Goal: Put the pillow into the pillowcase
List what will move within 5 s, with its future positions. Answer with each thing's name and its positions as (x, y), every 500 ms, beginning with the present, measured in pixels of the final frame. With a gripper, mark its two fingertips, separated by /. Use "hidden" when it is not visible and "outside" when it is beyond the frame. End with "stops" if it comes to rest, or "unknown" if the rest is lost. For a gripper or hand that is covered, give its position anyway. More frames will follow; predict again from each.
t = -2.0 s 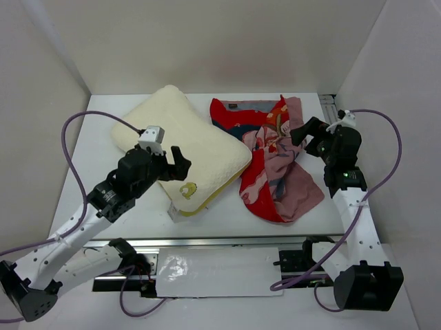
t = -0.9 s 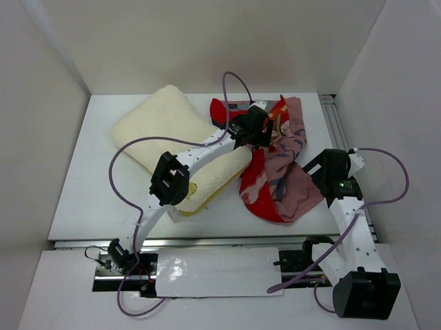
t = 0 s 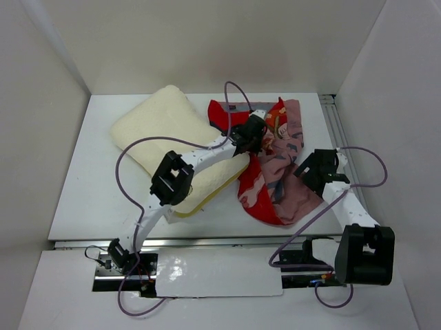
pink and red pillowcase: (271, 157) (267, 157) (288, 94) (292, 161) (289, 182) (287, 181) (287, 181) (287, 181) (287, 181) (287, 181) (289, 169)
robot's left gripper: (257, 146)/(257, 146) (248, 109)/(248, 109) (208, 57)/(208, 57) (149, 80)/(181, 82) (180, 140)/(204, 145) (197, 204)/(215, 216) (211, 205)/(227, 213) (231, 191)/(247, 201) (253, 190)/(259, 193) (240, 190)/(255, 201) (245, 174)/(245, 174)
robot's right gripper: (299, 175)/(315, 189) (307, 165)/(307, 165) (396, 60)/(396, 60) (392, 68)/(392, 68) (328, 114)/(328, 114) (325, 115)/(325, 115) (323, 116)/(323, 116) (326, 116)/(326, 116) (327, 116)/(327, 116) (328, 117)/(328, 117) (342, 110)/(342, 110)

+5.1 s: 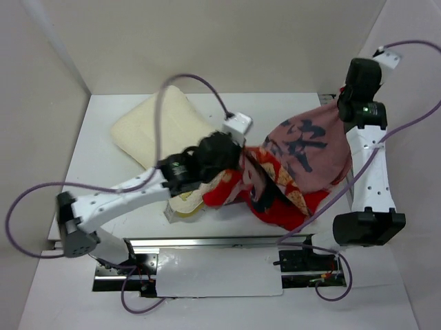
cream pillow: (181, 150) (181, 150) (181, 150) (181, 150) (181, 150) (181, 150) (181, 150) (181, 150) (172, 149) (153, 148) (134, 147)
pink and red pillowcase: (289, 166) (251, 100) (246, 144) (236, 162) (236, 162) (236, 162) (236, 162) (234, 158) (230, 149) (224, 136) (219, 124)
robot's left gripper: (242, 148)/(242, 148) (113, 67)/(113, 67) (168, 116)/(168, 116) (151, 135)/(174, 130) (133, 175)/(148, 165) (146, 173)/(152, 168) (147, 162)/(147, 162) (145, 153)/(145, 153) (141, 148)/(141, 148) (121, 153)/(121, 153) (112, 118)/(112, 118)
robot's right gripper: (360, 93)/(360, 93) outside (336, 78)/(336, 78) (288, 98)/(309, 99) (279, 154)/(299, 162) (276, 179)/(296, 186) (266, 202)/(286, 206) (267, 196)/(267, 197) (268, 159)/(268, 159) (212, 166)/(212, 166) (309, 93)/(309, 93)

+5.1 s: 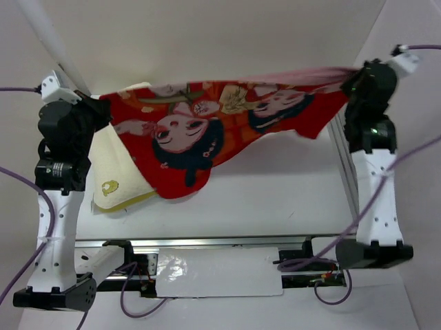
cream pillow: (129, 147) (129, 147) (129, 147) (129, 147) (129, 147) (129, 147) (129, 147) (128, 145) (130, 143) (152, 151) (156, 155)
pink and red pillowcase: (217, 120) (251, 121) (254, 108) (274, 67) (265, 125) (259, 150) (259, 152) stops
robot's left gripper: (106, 101)/(106, 101) (99, 67)/(99, 67) (164, 47)/(164, 47) (174, 56)/(174, 56) (193, 186)/(193, 186) (171, 170)/(192, 169) (146, 172)/(168, 165) (152, 177)/(152, 177) (132, 155)/(132, 155) (185, 159)/(205, 161) (179, 164)/(195, 179)
robot's right gripper: (358, 75)/(358, 75) (419, 41)/(419, 41) (350, 48)/(350, 48) (400, 31)/(400, 31) (343, 141)/(350, 147) (298, 128)/(320, 136) (235, 168)/(256, 164) (231, 186)/(247, 180) (252, 192)/(264, 191) (255, 190)/(271, 189) (249, 190)/(266, 187)

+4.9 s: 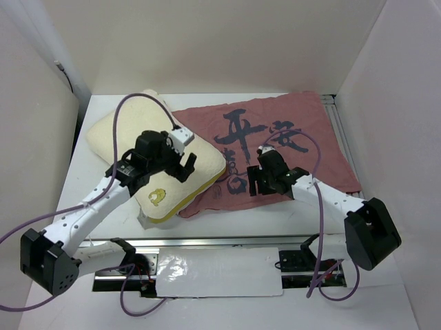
cream pillow: (156, 155) (156, 155) (153, 147) (121, 146) (101, 182) (99, 186) stops
robot's left gripper: (177, 154)/(195, 169) (181, 178)/(194, 190) (179, 161)/(179, 161) (132, 132)/(132, 132) (131, 152)/(131, 152) (130, 158)/(130, 158) (132, 157)/(132, 157) (135, 158)/(135, 158) stops
robot's right gripper: (250, 191)/(267, 188) (246, 192)/(263, 189) (239, 185)/(257, 181) (216, 168)/(230, 163) (185, 165)/(195, 161) (174, 168)/(183, 165) (179, 166)/(180, 166) (178, 176)/(183, 173) (179, 179)/(185, 175) (178, 186)/(184, 182) (183, 184)/(185, 183)

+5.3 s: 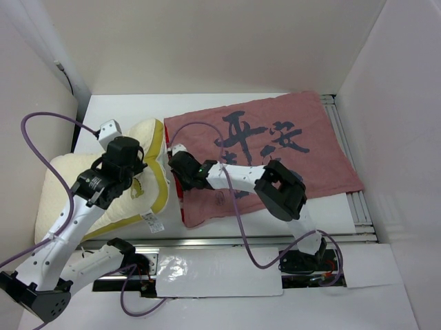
cream pillow: (101, 186) (108, 192) (112, 198) (128, 191) (129, 178) (131, 171) (134, 170) (138, 171) (139, 171) (145, 170) (150, 173)
pink and red pillowcase: (259, 157) (264, 153) (264, 153) stops
robot's left gripper: (137, 158)/(137, 158) (157, 170)/(157, 170) (173, 196)/(173, 196) (185, 174)/(185, 174) (179, 148)/(179, 148) (178, 141)/(178, 141) (184, 145)/(184, 145) (167, 153)/(189, 144) (163, 177)/(184, 175) (180, 168)/(180, 168) (185, 173)/(185, 173)
robot's right gripper: (186, 182)/(186, 182) (194, 162)/(194, 162) (196, 160)/(196, 160) (192, 177)/(192, 177) (204, 171)/(204, 171) (200, 176)/(200, 176) (191, 167)/(191, 167) (196, 170)/(196, 170) (198, 170)/(198, 170) (193, 166)/(193, 166) (181, 166)/(181, 166)

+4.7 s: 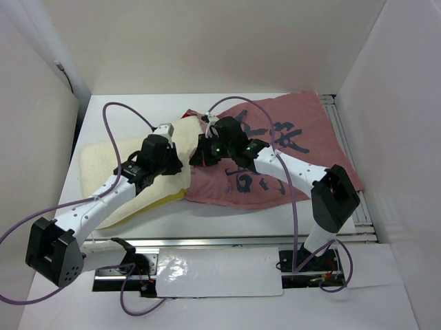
cream pillow: (147, 169) (148, 174) (145, 177) (145, 176) (145, 176) (153, 174) (169, 169) (175, 167) (175, 168) (179, 163) (187, 155)
robot's left gripper: (182, 164)/(182, 164) (182, 177)/(183, 176) (150, 171)/(171, 160) (159, 153)/(180, 147) (177, 151)/(177, 151) (182, 146)/(182, 146) (192, 139)/(192, 139) (176, 148)/(196, 138) (153, 183)/(175, 176) (178, 173)/(178, 173) (198, 159)/(198, 159)
robot's right gripper: (190, 163)/(190, 163) (181, 170)/(181, 170) (191, 163)/(206, 160) (199, 130)/(210, 126) (204, 129)/(204, 129) (182, 135)/(182, 135) (173, 120)/(173, 120) (184, 119)/(184, 119) (177, 136)/(177, 136) (179, 138)/(179, 138) (166, 130)/(166, 130)

